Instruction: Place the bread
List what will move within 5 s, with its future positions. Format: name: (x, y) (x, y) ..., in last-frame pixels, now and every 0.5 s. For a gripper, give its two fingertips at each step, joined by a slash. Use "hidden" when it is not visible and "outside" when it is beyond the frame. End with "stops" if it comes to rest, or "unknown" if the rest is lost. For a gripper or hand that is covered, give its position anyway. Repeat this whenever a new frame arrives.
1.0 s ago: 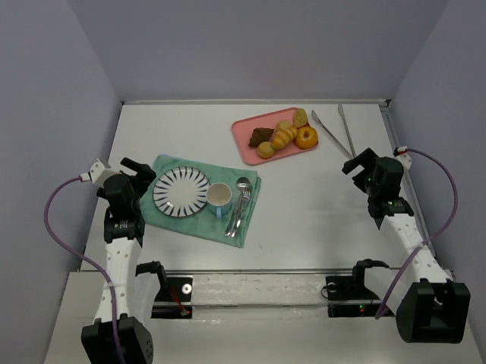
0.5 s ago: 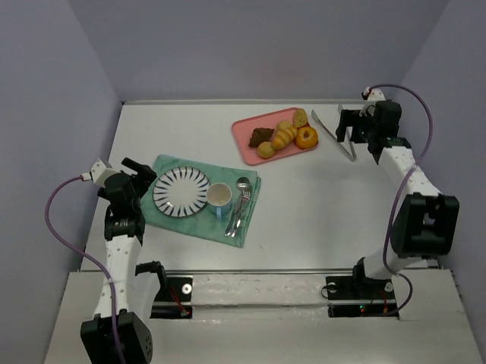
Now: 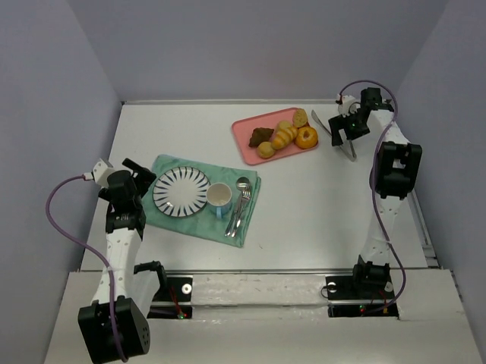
metal tongs: (339, 132) (339, 132) (342, 133) (349, 118) (321, 154) (303, 159) (301, 158) (298, 153) (297, 147) (254, 138) (204, 193)
striped golden croissant: (284, 137) (284, 137) (284, 137) (284, 137) (284, 137) (284, 137) (284, 137) (283, 136) (281, 129) (223, 114) (173, 187)
robot's right gripper: (333, 144)/(351, 137) (335, 145)/(354, 139) (343, 142)/(345, 141) (352, 127)/(356, 128) (310, 173)/(314, 175) (303, 168)/(312, 172) (303, 166)/(312, 173) (298, 159)/(305, 166) (297, 154)/(301, 158) (260, 150)/(265, 148) (214, 198)/(218, 194)

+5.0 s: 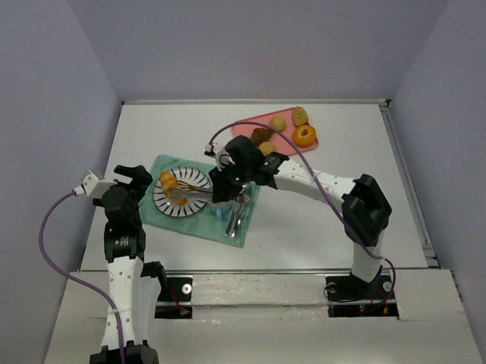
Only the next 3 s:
metal tongs: (204, 194) (204, 190) (200, 180) (249, 134) (336, 147) (341, 164) (341, 171)
robot's right gripper: (214, 198)/(218, 194) (211, 199)/(220, 190) (206, 188)/(214, 180) (252, 144)/(261, 141) (332, 152)/(340, 156) (336, 169)/(350, 177) (347, 161)/(368, 177)

